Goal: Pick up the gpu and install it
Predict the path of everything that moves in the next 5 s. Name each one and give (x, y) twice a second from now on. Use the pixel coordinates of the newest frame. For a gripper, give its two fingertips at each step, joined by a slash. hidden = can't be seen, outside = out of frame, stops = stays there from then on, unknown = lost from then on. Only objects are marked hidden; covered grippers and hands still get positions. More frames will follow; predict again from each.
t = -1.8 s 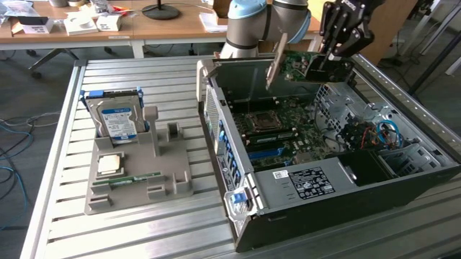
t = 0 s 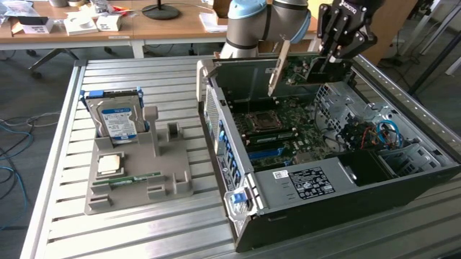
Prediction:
green graphics card: (310, 68) (309, 70) (308, 71) (308, 71) (307, 72) (307, 73) (307, 74) (306, 74) (306, 75) stops
gripper: (320, 65)/(324, 70) (319, 66)/(323, 71) (317, 67)/(322, 72) (317, 67)/(322, 72) (317, 69)/(321, 74) (316, 69)/(321, 74) (316, 71)/(320, 76) (316, 71)/(320, 77) (316, 72)/(320, 77) (315, 74)/(319, 79) (314, 76)/(318, 81)

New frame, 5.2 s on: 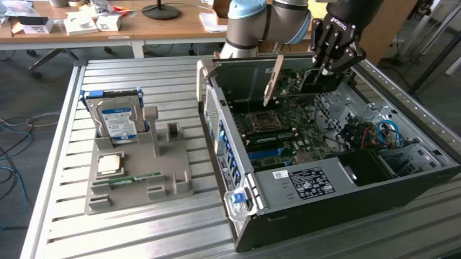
green graphics card: (304, 79) (303, 81) (302, 83) (302, 84) (302, 84) (302, 85) (301, 86) (300, 88) (300, 89) stops
gripper: (314, 76)/(318, 81) (313, 77)/(317, 82) (312, 79)/(316, 85) (312, 81)/(316, 86) (312, 81)/(316, 86) (312, 81)/(316, 87) (311, 83)/(315, 88) (311, 84)/(315, 89) (311, 84)/(315, 89) (310, 85)/(314, 90) (309, 88)/(313, 93)

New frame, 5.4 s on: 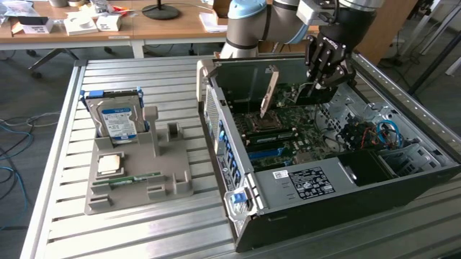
green graphics card: (298, 93) (298, 94) (297, 94) (296, 95) (294, 95) (293, 96) (293, 96) (292, 97) stops
gripper: (308, 89)/(312, 95) (308, 91)/(312, 96) (308, 91)/(312, 96) (307, 91)/(311, 96) (304, 91)/(308, 96) (303, 92)/(307, 97) (304, 92)/(307, 98) (303, 93)/(307, 98) (302, 95)/(306, 100) stops

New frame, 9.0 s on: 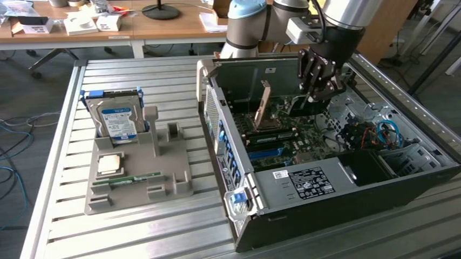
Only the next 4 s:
green graphics card: (292, 105) (291, 106) (291, 107) (291, 107) (291, 107) (290, 109) (290, 110) (288, 112) (287, 114)
gripper: (302, 102)/(305, 107) (301, 102)/(305, 107) (301, 103)/(304, 109) (301, 103)/(304, 109) (301, 104)/(304, 109) (300, 105)/(304, 110) (299, 107)/(303, 112) (298, 108)/(302, 114) (297, 110)/(301, 115)

